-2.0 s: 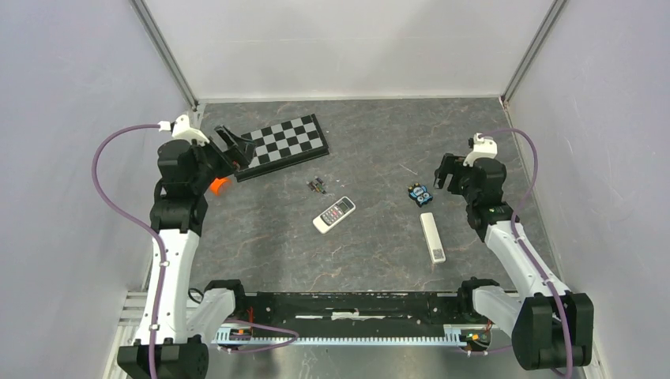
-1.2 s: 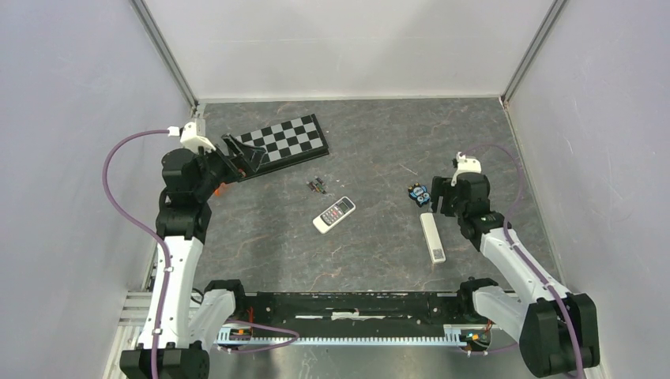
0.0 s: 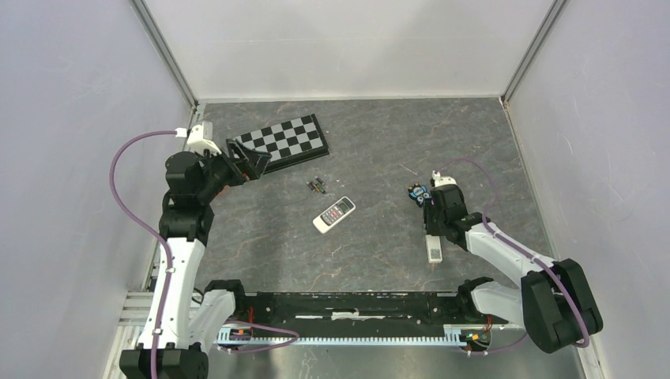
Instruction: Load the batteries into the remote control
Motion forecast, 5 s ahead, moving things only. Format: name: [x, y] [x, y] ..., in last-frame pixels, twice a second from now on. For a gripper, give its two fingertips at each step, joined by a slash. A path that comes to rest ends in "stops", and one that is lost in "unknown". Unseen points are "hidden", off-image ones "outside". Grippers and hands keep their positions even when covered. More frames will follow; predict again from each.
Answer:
long white remote control: [432, 238] [395, 211] [371, 191] [370, 189] [366, 195] [355, 207] [353, 220] [353, 223] [354, 219] [353, 210] [351, 178]
white battery cover: hidden hidden hidden hidden hidden [374, 197] [374, 213] [374, 218] [374, 213] [373, 208] [371, 186]
robot's left gripper: [247, 159]/[269, 154] [295, 175]/[314, 177] [345, 196]/[365, 205] [360, 198]/[368, 201] [357, 204]/[359, 205] [342, 218]/[343, 221] [339, 223]/[340, 226] [337, 228]/[338, 231] [337, 228]/[338, 231] [337, 203]/[346, 224] [336, 173]/[345, 172]
robot's right gripper: [425, 226]/[436, 225] [384, 194]/[391, 195] [371, 176]/[375, 181] [371, 173]/[375, 179] [379, 168]/[397, 175] [375, 204]/[384, 184] [365, 220]/[366, 202] [364, 216]/[363, 211] [364, 219]/[362, 213] [361, 208]/[361, 204] [365, 174]/[365, 173]

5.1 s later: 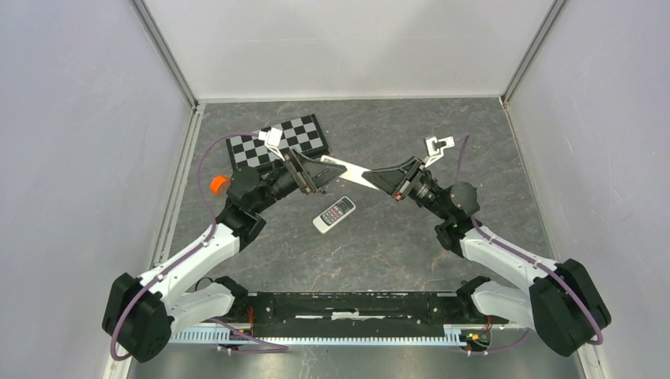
long white remote control: [351, 173] [343, 174] [344, 173] [349, 171] [350, 164] [345, 159] [303, 164] [267, 173] [263, 180] [263, 181] [269, 181]
robot's left gripper: [339, 169]/[346, 167] [344, 170]/[347, 167] [345, 169]/[346, 167] [351, 166]/[352, 164] [347, 158]/[349, 156] [346, 157]/[349, 156] [296, 155]/[301, 154] [262, 171]/[267, 169] [260, 176]/[266, 174] stops
robot's right gripper: [363, 173]/[363, 172] [354, 172]/[354, 172] [354, 175]/[354, 176] [362, 173]/[363, 174] [375, 182]/[378, 185] [375, 188]/[380, 191] [348, 175]/[357, 173] [320, 191]/[328, 186] [316, 180]/[324, 175] [318, 177]/[322, 175] [324, 174]/[324, 174]

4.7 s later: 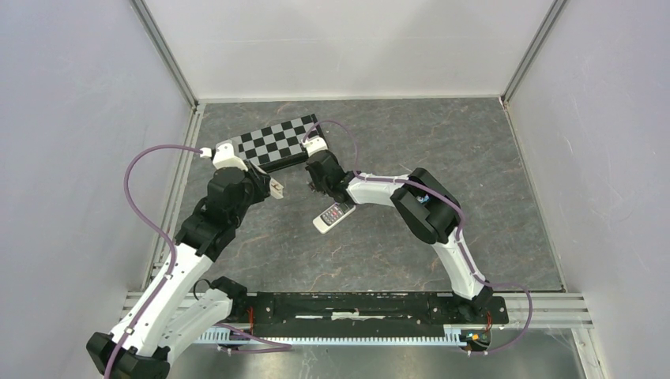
long white remote control: [264, 181] [272, 181] [304, 190] [336, 195] [346, 196] [346, 194] [346, 192] [346, 189] [344, 184] stops
small dark battery: hidden hidden hidden [366, 195] [354, 205] [355, 205] [354, 202] [354, 199] [354, 196] stops
robot's left gripper: [262, 177]/[267, 175] [270, 178]/[275, 176] [303, 187]/[307, 186] [335, 192]/[337, 192] [348, 195]/[349, 195] [351, 192]/[352, 191] [351, 189]/[352, 187] [351, 187]/[352, 185] [347, 179]/[348, 178] stops
robot's right gripper: [319, 176]/[322, 174] [332, 175]/[332, 175] [364, 186]/[364, 186] [367, 191]/[367, 191] [353, 198]/[353, 198] [351, 198]/[351, 198] [353, 197]/[355, 196] [350, 202]/[359, 190] [352, 185]/[369, 184] [346, 179]/[359, 184] [345, 182]/[353, 185]

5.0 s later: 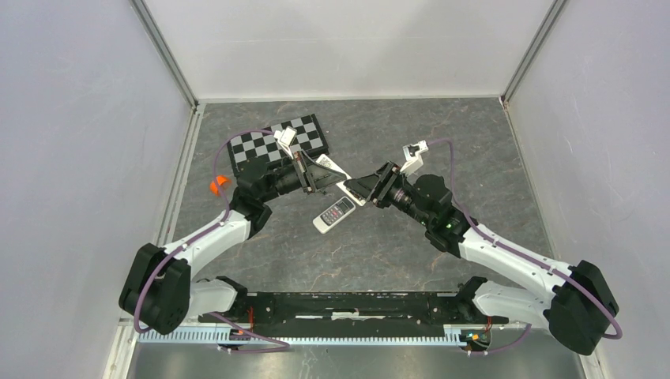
long white remote control: [341, 180] [340, 180] [334, 183] [310, 183] [290, 183] [283, 180] [281, 179] [280, 179] [301, 181] [324, 187] [335, 187]
small dark battery: [354, 193] [353, 192] [347, 195] [322, 193] [302, 191] [295, 188] [292, 188] [291, 187] [314, 190] [335, 199] [346, 197]
small dark battery: [320, 188] [320, 188] hidden hidden [320, 188] hidden hidden hidden hidden [365, 184] [361, 191]
robot's left gripper: [345, 176]/[346, 175] [347, 175]/[347, 173] [337, 180]/[339, 178] [304, 187]/[308, 186] [289, 179]/[293, 178] [280, 177]/[285, 175] [277, 177]/[281, 175] [277, 177]/[281, 175] [302, 177]/[305, 177] [326, 184]/[328, 184] [335, 184]/[337, 182]
robot's right gripper: [345, 183]/[353, 185] [350, 183]/[355, 183] [348, 190]/[364, 184] [331, 172]/[340, 168] [327, 181]/[338, 175] [325, 199]/[334, 188] [323, 190]/[327, 185] [325, 181]/[325, 181] [350, 173]/[350, 173] [366, 184]/[366, 184] [358, 188]/[358, 188]

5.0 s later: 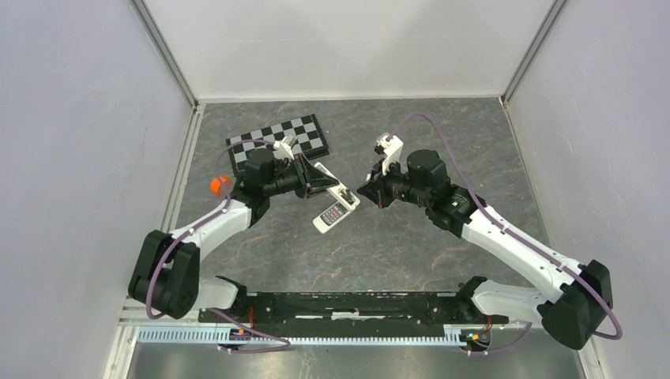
long white remote control: [336, 186] [339, 189] [330, 193] [326, 196] [324, 194] [307, 191] [290, 189] [272, 187] [269, 187] stops
small dark battery: [347, 197] [350, 201] [340, 204] [336, 207] [334, 205] [318, 203] [301, 200] [284, 197] [280, 198] stops
small dark battery: [360, 192] [353, 200] [344, 202] [339, 205] [337, 203] [320, 200] [303, 198] [286, 195] [283, 195] stops
robot's left gripper: [336, 185]/[338, 182] [340, 189]/[341, 186] [331, 192]/[334, 189] [327, 195]/[330, 192] [325, 192]/[328, 190] [310, 186]/[315, 184] [291, 183]/[295, 181] [271, 184]/[276, 182] [266, 184]/[271, 182] stops
robot's right gripper: [358, 189]/[358, 189] [352, 196]/[354, 194] [379, 213]/[398, 206] [411, 225]/[433, 223] [416, 218]/[437, 217] [413, 206]/[435, 201] [377, 213]/[395, 204] [340, 199]/[353, 191] [310, 181]/[317, 178] stops

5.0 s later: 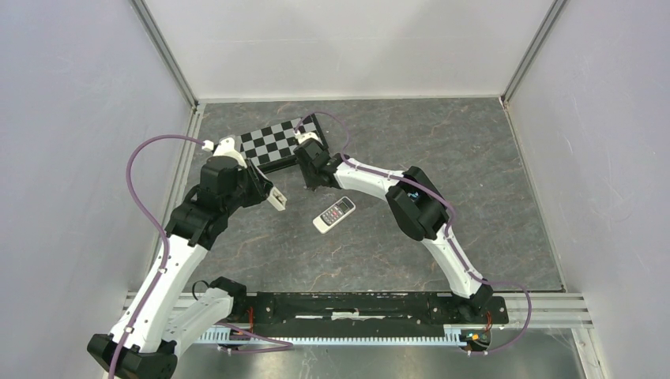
long white remote control: [267, 188] [269, 189] [274, 191] [280, 191] [297, 191] [315, 189] [325, 191] [332, 193] [332, 191] [333, 188] [335, 183]
small dark battery: [277, 200] [279, 201] [283, 202] [289, 202] [305, 202] [323, 201] [334, 203] [341, 205] [341, 204] [343, 200] [347, 193]
small dark battery: [280, 198] [281, 199] [287, 200] [292, 200] [308, 200] [327, 199] [337, 201] [344, 203] [344, 201] hidden [350, 189]
robot's left gripper: [265, 185]/[270, 183] [266, 185]/[271, 183] [274, 188]/[279, 187] [278, 187]/[283, 186] [293, 189]/[297, 188] [319, 186]/[322, 186] [330, 191]/[333, 189] [332, 192]/[334, 190] [333, 189]/[335, 188] [334, 187]/[336, 185] [335, 182]/[337, 179]
robot's right gripper: [311, 180]/[314, 179] [316, 179]/[316, 179] [329, 188]/[331, 186] [331, 189]/[331, 189] [339, 181]/[339, 181] [356, 187]/[356, 187] [353, 197]/[353, 197] [348, 205]/[348, 205] [342, 202]/[344, 200] [337, 202]/[350, 190] [347, 187]/[367, 178]

